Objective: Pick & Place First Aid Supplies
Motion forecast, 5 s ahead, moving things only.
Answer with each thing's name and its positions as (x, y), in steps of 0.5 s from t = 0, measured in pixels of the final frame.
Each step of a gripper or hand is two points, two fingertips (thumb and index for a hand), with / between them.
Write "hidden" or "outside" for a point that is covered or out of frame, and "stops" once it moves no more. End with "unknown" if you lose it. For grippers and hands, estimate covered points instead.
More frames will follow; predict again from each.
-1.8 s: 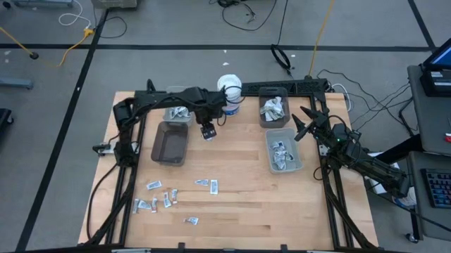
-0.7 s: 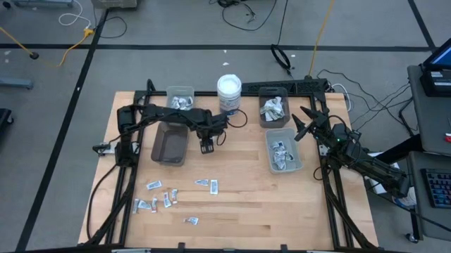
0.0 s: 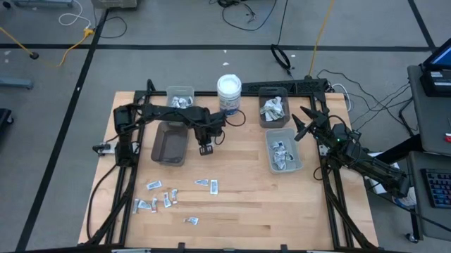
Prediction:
small white ointment packet: hidden (204, 136) (195, 120) (188, 110) (185, 105) (186, 105) (185, 107) hidden hidden hidden (185, 108)
human hand: outside outside outside (168, 252)/(156, 237) (170, 249)/(164, 232) (173, 248)/(168, 230) (173, 248)/(168, 230) (180, 252)/(172, 235) outside outside outside
robot's left gripper: (206, 143)/(206, 143) (201, 135)/(201, 135) (190, 120)/(190, 120) (178, 105)/(178, 105) (176, 103)/(176, 103) (176, 103)/(177, 104) (175, 102)/(180, 108) (175, 105)/(179, 111) (185, 116)/(187, 124) (194, 141)/(194, 149) (196, 167)/(193, 176)

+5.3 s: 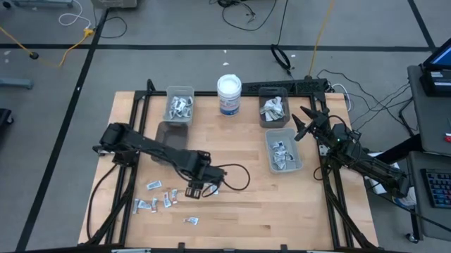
robot's left gripper: (200, 173)/(198, 182) (202, 177)/(200, 185) (203, 180)/(201, 188) (203, 182)/(203, 182) (206, 158)/(206, 158) (192, 139)/(192, 139) (180, 134)/(180, 134) (177, 141)/(177, 141) (174, 139)/(177, 142) (173, 139)/(181, 146) (177, 141)/(186, 148)

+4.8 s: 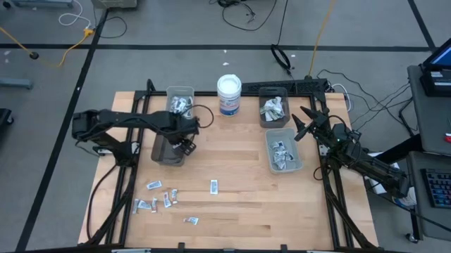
robot's left gripper: (175, 139)/(184, 146) (182, 145)/(192, 151) (196, 162)/(207, 166) (209, 183)/(220, 187) (210, 187)/(220, 191) (214, 190)/(215, 191) (210, 181)/(210, 181) (191, 162)/(191, 162) (181, 149)/(181, 149) (174, 146)/(174, 146) (170, 145)/(174, 147)

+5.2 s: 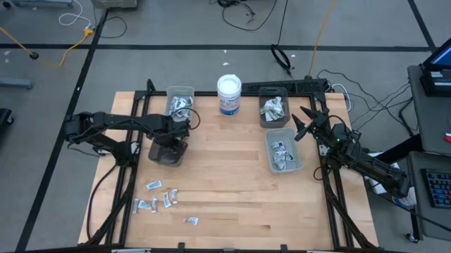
small white ointment packet: (174, 196) (174, 196) (174, 196) (174, 196) (174, 196) (174, 196) (173, 193) (170, 179) (167, 165) (168, 154) (168, 142)
robot's left gripper: (166, 145)/(173, 148) (163, 150)/(170, 154) (165, 163)/(172, 167) (161, 182)/(169, 184) (171, 195)/(180, 196) (171, 192)/(179, 193) (177, 194)/(177, 194) (177, 187)/(177, 187) (168, 162)/(168, 162) (168, 137)/(168, 137) (169, 140)/(169, 140)

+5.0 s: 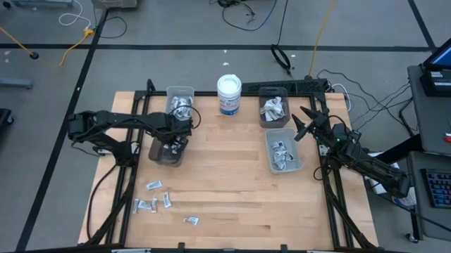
robot's left gripper: (169, 140)/(169, 140) (166, 139)/(172, 142) (170, 140)/(178, 144) (180, 162)/(189, 167) (191, 194)/(201, 199) (188, 219)/(197, 226) (191, 217)/(191, 229) (186, 211)/(186, 222) (183, 210)/(183, 221) (187, 218)/(187, 219) (190, 204)/(190, 204)

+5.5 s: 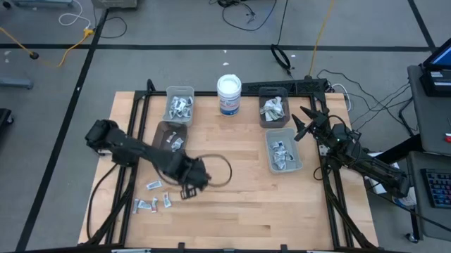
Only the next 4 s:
robot's left gripper: (187, 176)/(187, 176) (176, 150)/(176, 151) (166, 139)/(166, 139) (169, 145)/(169, 145) (167, 143)/(171, 145) (168, 145)/(176, 147) (169, 153)/(176, 155) (162, 179)/(170, 179) (166, 196)/(173, 196)

